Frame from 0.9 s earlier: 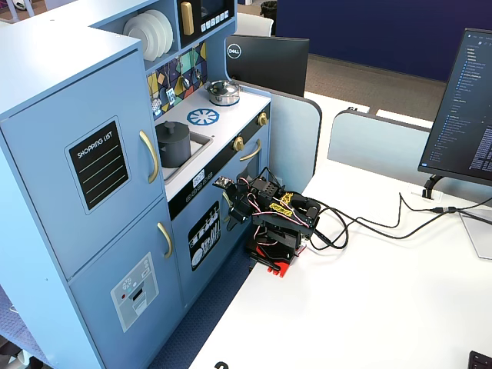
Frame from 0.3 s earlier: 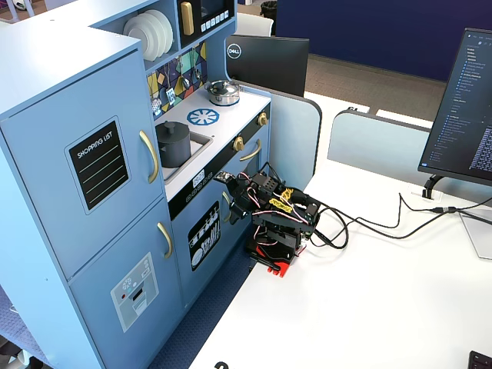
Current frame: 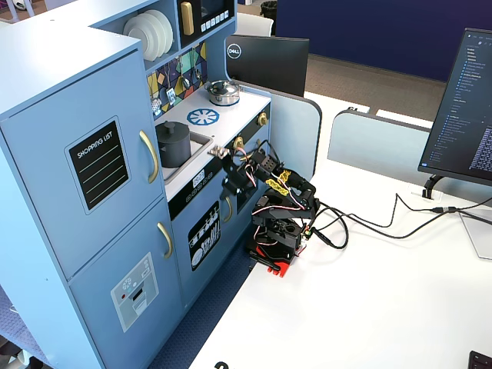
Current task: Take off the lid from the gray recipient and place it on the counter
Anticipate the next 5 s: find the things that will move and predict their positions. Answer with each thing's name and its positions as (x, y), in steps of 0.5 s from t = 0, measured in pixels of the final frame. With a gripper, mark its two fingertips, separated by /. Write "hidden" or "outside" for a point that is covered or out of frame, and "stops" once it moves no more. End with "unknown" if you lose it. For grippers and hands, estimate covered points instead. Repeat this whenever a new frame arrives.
gray pot lid: (172, 131) (172, 131) (172, 131) (172, 131) (172, 131) (171, 127) (194, 110) (214, 110) (215, 119) (215, 124) (214, 124)
black robot gripper: (221, 201)/(220, 197) (190, 155)/(197, 148) (169, 135)/(173, 126) (163, 135)/(165, 124) (162, 135)/(164, 126) (164, 129)/(166, 123) (189, 109)/(192, 105) (210, 108)/(213, 106) (209, 117)/(212, 115) (209, 122)/(215, 118) (206, 113)/(218, 110)

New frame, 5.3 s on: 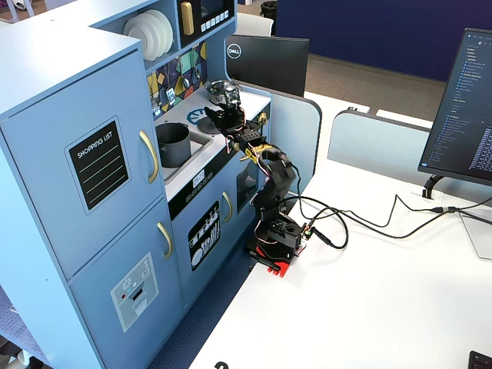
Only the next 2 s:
black robot gripper: (204, 108)/(219, 105) (211, 168)/(218, 161) (217, 189)/(222, 183) (224, 211)/(225, 206) (230, 228)/(228, 224)

